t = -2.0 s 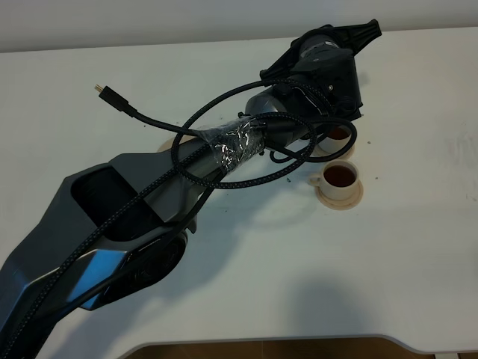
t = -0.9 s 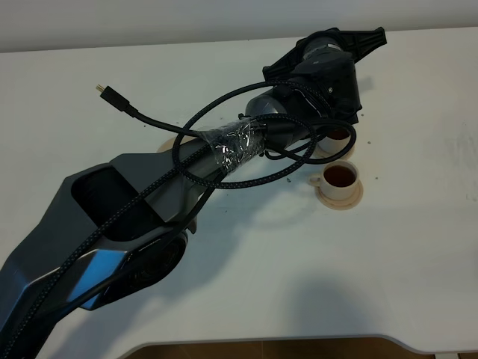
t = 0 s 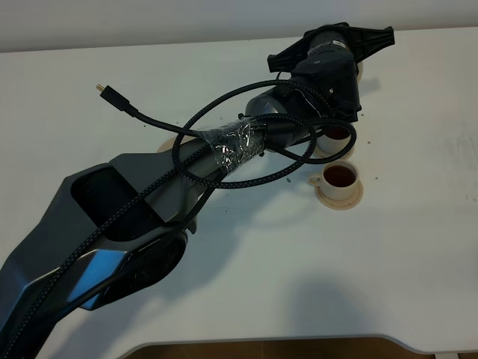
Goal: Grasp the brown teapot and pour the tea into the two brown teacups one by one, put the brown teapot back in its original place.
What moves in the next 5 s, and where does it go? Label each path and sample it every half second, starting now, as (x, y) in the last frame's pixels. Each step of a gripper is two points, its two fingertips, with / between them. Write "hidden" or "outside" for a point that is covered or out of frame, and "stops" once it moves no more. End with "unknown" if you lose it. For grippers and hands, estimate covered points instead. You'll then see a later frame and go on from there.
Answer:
brown teapot: (335, 72) (333, 76) (336, 76) (339, 76) (341, 76) hidden hidden hidden (273, 107) (272, 115) (234, 87)
black robot gripper: (320, 63)/(333, 60) (318, 68)/(332, 65) (321, 68)/(334, 65) (324, 68)/(337, 65) (326, 67)/(340, 65) (306, 72)/(319, 68) (286, 76)/(297, 70) (262, 89)/(273, 87) (234, 114)/(243, 122) (230, 123)/(241, 132) (195, 105)/(206, 113)

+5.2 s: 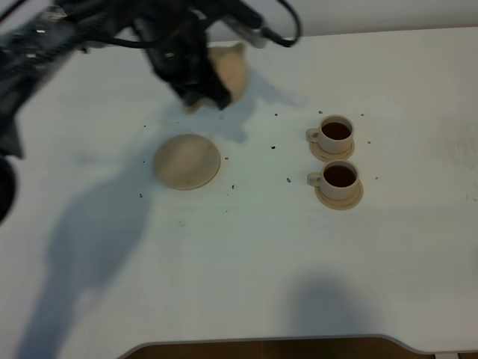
brown teapot: (218, 76) (167, 132) (179, 141) (183, 143) (182, 147) (181, 151) stops
black robot gripper: (181, 98)/(192, 105) (134, 154)/(146, 160) (148, 166)/(160, 172) (153, 168)/(166, 174) (152, 170)/(165, 177) (152, 173)/(165, 180) (129, 170)/(152, 181) (73, 196)/(107, 211) (40, 253)/(68, 261) outside outside

